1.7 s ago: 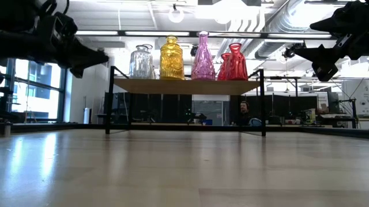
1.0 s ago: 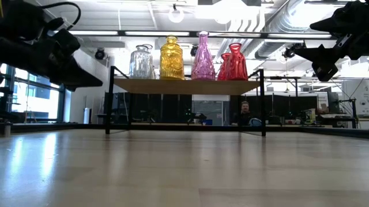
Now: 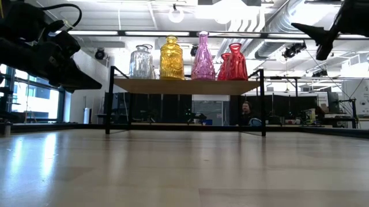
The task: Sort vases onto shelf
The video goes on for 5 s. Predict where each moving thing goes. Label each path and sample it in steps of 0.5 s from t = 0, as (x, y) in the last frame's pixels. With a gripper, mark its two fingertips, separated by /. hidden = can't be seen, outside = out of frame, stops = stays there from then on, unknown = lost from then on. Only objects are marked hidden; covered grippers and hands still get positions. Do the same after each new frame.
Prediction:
robot's right gripper: outside/(292, 21) outside/(298, 8) outside outside outside/(247, 5) (222, 23)/(233, 31) (224, 36)/(236, 42) (233, 49)/(242, 52) (230, 50)/(237, 53) (228, 55)/(236, 57) (230, 57)/(238, 59)

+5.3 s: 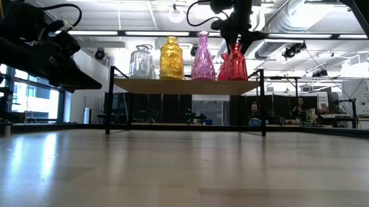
robot's right gripper: (231, 58)/(239, 59) (233, 58)/(241, 60) (233, 57)/(240, 59) (232, 41)/(239, 44) (240, 3)/(244, 9) outside outside (289, 17)/(287, 25) (281, 54)/(279, 60) (280, 60)/(279, 66) (280, 60)/(279, 66)

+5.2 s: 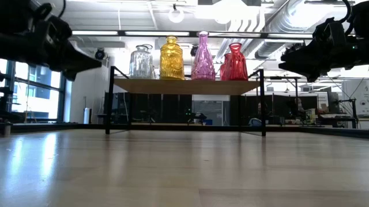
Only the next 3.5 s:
robot's left gripper: (102, 66)/(102, 66) (99, 49)/(99, 49) stops

